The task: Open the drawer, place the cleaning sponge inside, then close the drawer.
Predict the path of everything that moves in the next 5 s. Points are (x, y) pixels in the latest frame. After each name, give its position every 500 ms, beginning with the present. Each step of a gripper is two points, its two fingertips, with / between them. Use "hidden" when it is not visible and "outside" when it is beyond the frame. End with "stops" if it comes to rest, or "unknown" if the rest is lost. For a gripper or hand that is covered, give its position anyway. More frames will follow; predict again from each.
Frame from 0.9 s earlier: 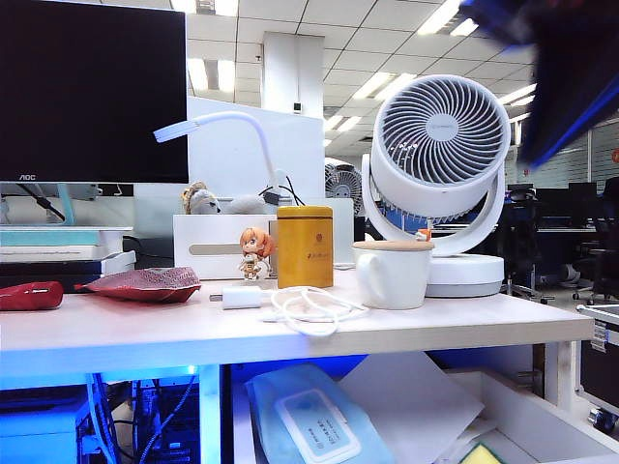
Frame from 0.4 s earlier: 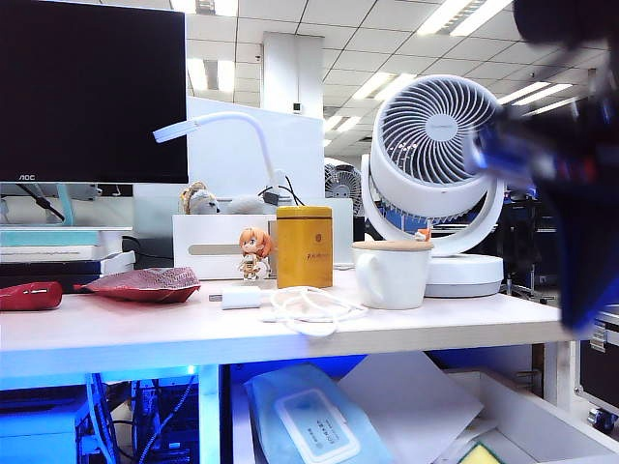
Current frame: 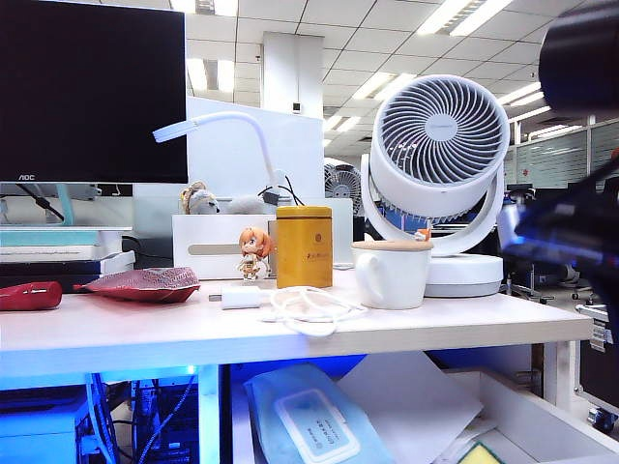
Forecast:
white desk drawer: (424, 433) (424, 433) (423, 432) (418, 429) (413, 424) (409, 420) (408, 418) (404, 414) (401, 412) (398, 411) (395, 410)
yellow and green sponge: (481, 459) (481, 459) (477, 456) (462, 444) (447, 430) (426, 408) (414, 397) hidden hidden hidden hidden
robot's right gripper: outside outside outside outside outside outside (501, 454)/(501, 454) (489, 412)/(489, 412) (477, 402)/(477, 402) (469, 395)/(469, 395) (457, 370)/(458, 370)

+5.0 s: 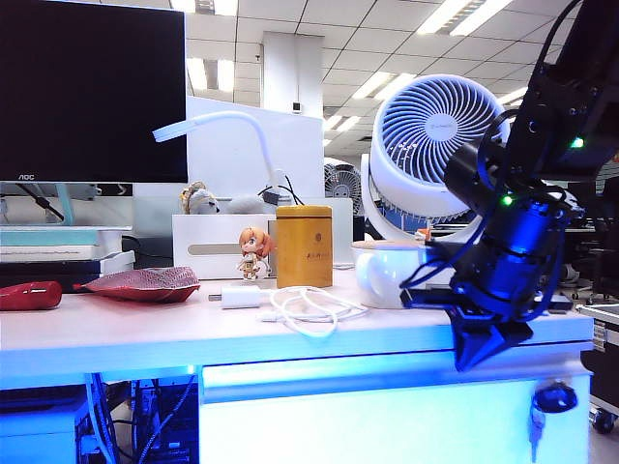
robot's left gripper: outside outside outside outside outside (52, 158)/(52, 158) outside stops
robot's right gripper: (457, 370)/(457, 370) (457, 355)/(457, 355) (449, 241)/(449, 241) (460, 18)/(460, 18) (548, 110)/(548, 110) (587, 179)/(587, 179) (586, 177)/(586, 177) (587, 178)/(588, 178) outside outside outside

